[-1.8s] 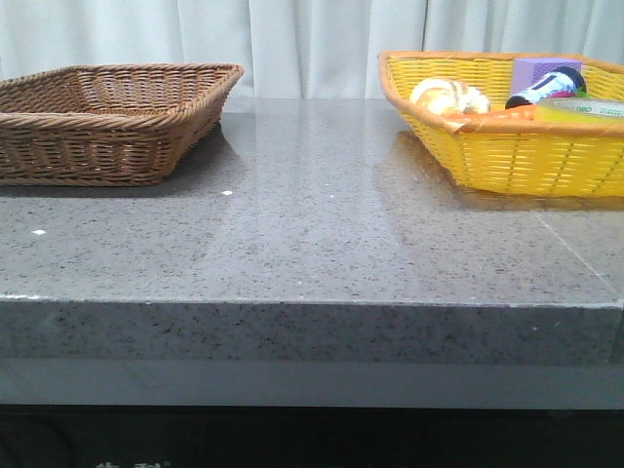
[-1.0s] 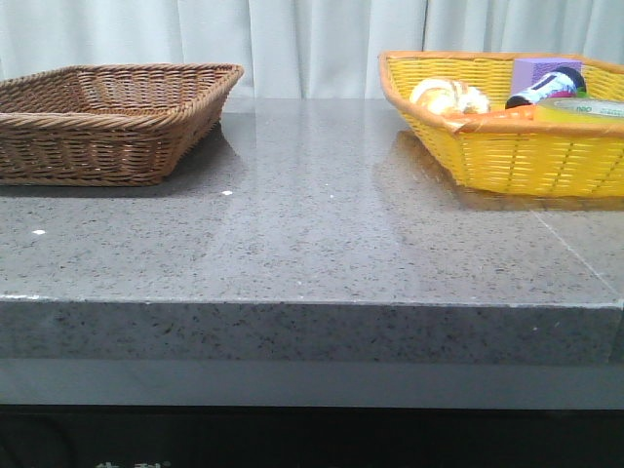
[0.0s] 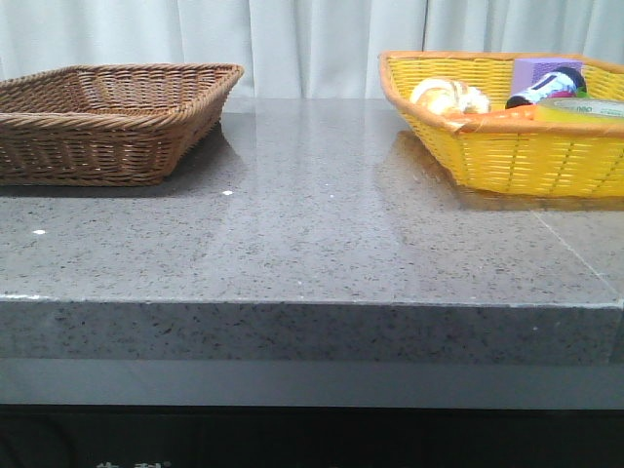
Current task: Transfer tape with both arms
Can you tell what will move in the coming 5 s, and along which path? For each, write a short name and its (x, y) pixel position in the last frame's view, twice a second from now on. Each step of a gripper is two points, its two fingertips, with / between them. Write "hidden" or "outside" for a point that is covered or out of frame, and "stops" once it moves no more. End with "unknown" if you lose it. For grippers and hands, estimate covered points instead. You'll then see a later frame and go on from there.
yellow tape roll: (589, 125) (589, 125) (589, 125) (589, 125) (589, 125) (589, 125) (588, 104) (540, 36) (352, 4) (311, 123) (294, 175)
robot's right gripper: outside outside outside outside outside outside outside outside outside (305, 108)/(323, 106) (309, 129)/(341, 121)

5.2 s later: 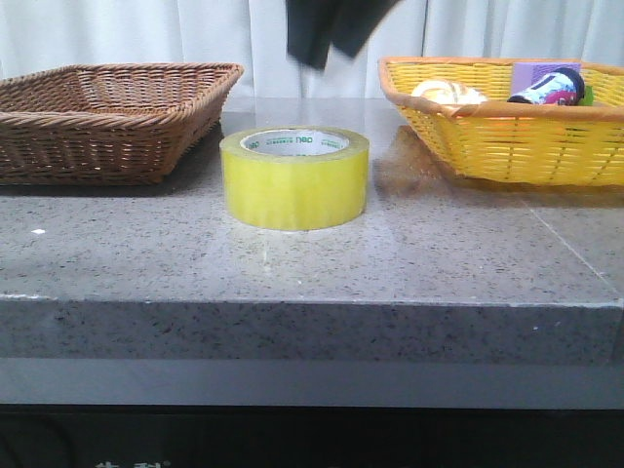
yellow tape roll: (294, 178) (294, 178) (294, 178) (294, 178) (294, 178) (294, 178) (292, 177) (284, 170) (254, 123) (189, 102) (125, 80)
robot's left gripper: outside outside outside outside outside (288, 108)/(306, 135) (299, 176)/(319, 202) (300, 190)/(310, 198) (324, 39)/(337, 44) outside (140, 66)/(156, 69)
robot's right gripper: (307, 42)/(346, 41) outside outside stops

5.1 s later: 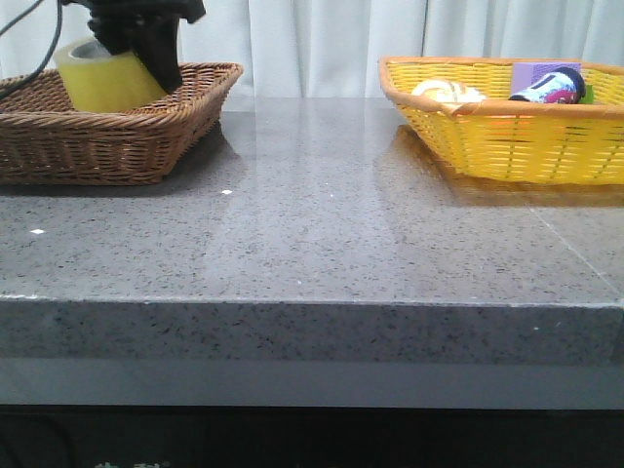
yellow tape roll: (112, 76) (135, 105) stops
robot's left gripper: (142, 78)/(159, 81) (133, 58)/(166, 64) outside outside outside outside stops

